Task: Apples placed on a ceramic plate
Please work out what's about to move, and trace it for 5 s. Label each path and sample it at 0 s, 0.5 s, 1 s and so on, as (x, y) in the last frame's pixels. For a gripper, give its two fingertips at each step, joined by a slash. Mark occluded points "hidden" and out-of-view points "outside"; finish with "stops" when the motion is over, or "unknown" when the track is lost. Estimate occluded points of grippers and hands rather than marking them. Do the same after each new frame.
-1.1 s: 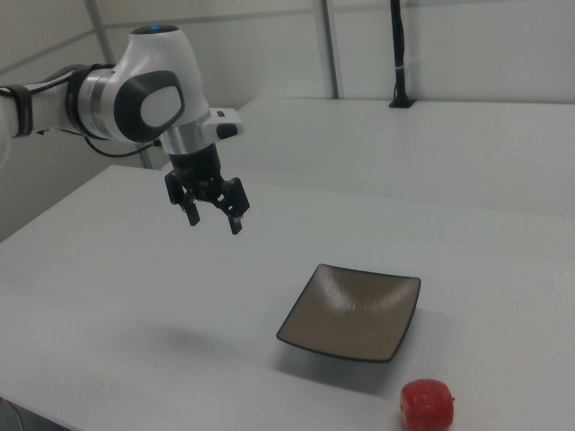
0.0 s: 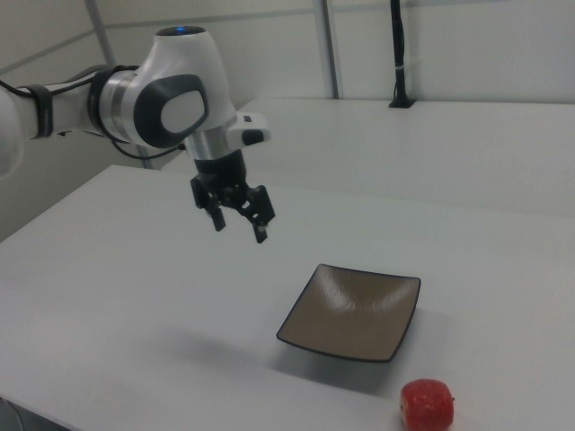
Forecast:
red apple: (427, 406) (427, 406) (427, 406) (427, 406) (427, 406) (430, 404) (434, 402) (427, 367) (409, 302) (382, 300) (355, 303)
gripper: (259, 239)/(221, 229) (329, 265)/(293, 245) (387, 315)/(361, 280) (435, 376)/(414, 331) (444, 415)/(425, 368) (443, 428)/(425, 380) (440, 429)/(426, 394) (456, 398)/(443, 362) (422, 321)/(411, 288) (385, 317)/(372, 286) (385, 324)/(369, 286)

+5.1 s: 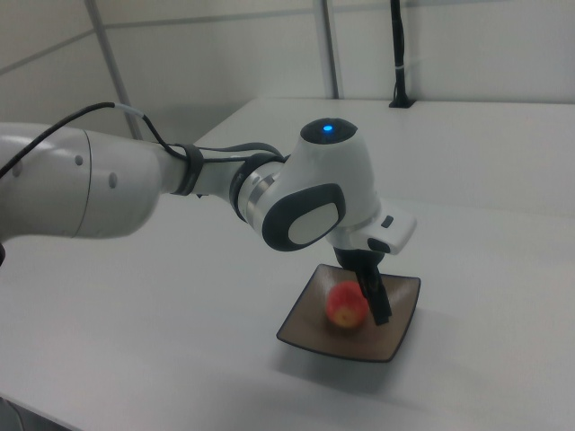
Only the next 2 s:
red apple: (348, 304) (340, 302) (336, 303) (334, 308) (333, 311)
gripper: (383, 322)/(367, 284) (328, 281)/(305, 251) (255, 232)/(220, 217) (235, 232)/(199, 222) unknown

